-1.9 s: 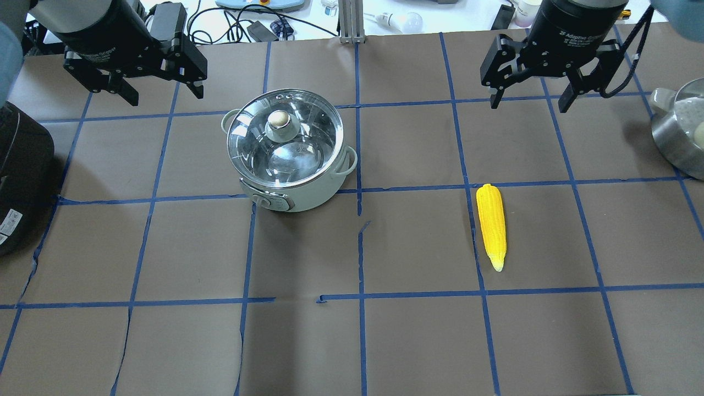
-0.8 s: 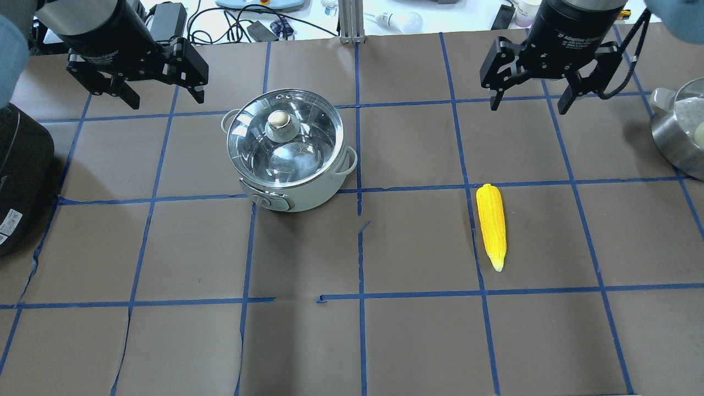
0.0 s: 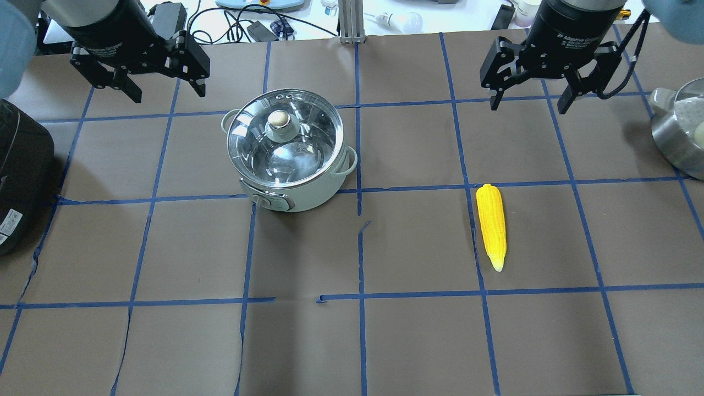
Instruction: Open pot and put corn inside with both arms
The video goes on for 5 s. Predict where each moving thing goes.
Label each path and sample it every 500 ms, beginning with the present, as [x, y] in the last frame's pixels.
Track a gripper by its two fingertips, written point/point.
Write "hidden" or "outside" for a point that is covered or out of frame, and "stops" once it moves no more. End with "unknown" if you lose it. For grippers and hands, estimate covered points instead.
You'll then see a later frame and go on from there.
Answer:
glass pot lid: [285, 137] [285, 137] [285, 137] [285, 137] [285, 137] [284, 138] [282, 138] [281, 132] [235, 127] [171, 134] [137, 166]
yellow corn cob: [492, 225] [492, 225] [492, 225] [492, 225] [492, 225] [492, 225] [492, 225] [492, 225] [492, 225] [491, 213] [470, 160]
robot's left gripper: [143, 98]/[201, 92] [154, 96]/[210, 89] [209, 96]/[259, 91] [250, 108]/[294, 100] [263, 119]/[306, 111] [259, 122]/[298, 117] [265, 123]/[291, 120] [268, 118]/[291, 114] [226, 102]/[251, 100] [150, 116]/[175, 114] [116, 150]/[139, 149]
robot's right gripper: [495, 106]/[557, 110] [495, 107]/[557, 110] [494, 110]/[555, 114] [494, 115]/[553, 120] [486, 135]/[538, 137] [481, 173]/[526, 176] [478, 201]/[520, 205] [473, 214]/[515, 218] [472, 214]/[511, 218] [480, 201]/[500, 203] [464, 147]/[486, 149]

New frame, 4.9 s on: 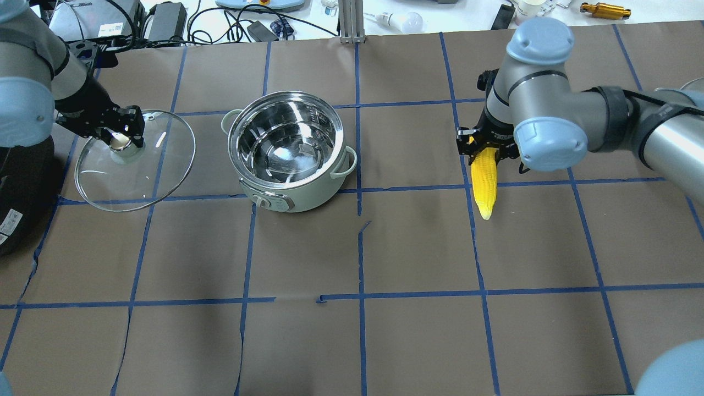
glass pot lid: [135, 161] [140, 181] [142, 188] [144, 192] stops
yellow corn cob: [483, 176] [433, 114] [388, 114] [343, 123] [299, 132] [293, 137] [294, 142] stops
robot's left gripper: [117, 143]/[141, 142] [121, 168]/[142, 166] [130, 179]/[150, 177] [130, 182]/[150, 180] [120, 182]/[150, 179] [122, 174]/[156, 171] [121, 164]/[159, 159] [138, 142]/[188, 130] [167, 132]/[226, 117] [169, 105]/[228, 91] [168, 108]/[227, 97]
robot's right gripper: [472, 163]/[493, 165] [428, 96]/[446, 99] [344, 83]/[361, 86] [303, 100]/[319, 104] [286, 115]/[303, 116] [280, 122]/[312, 120] [279, 109]/[322, 105] [343, 86]/[388, 84] [436, 111]/[487, 108] [461, 126]/[516, 124] [485, 112]/[543, 113]

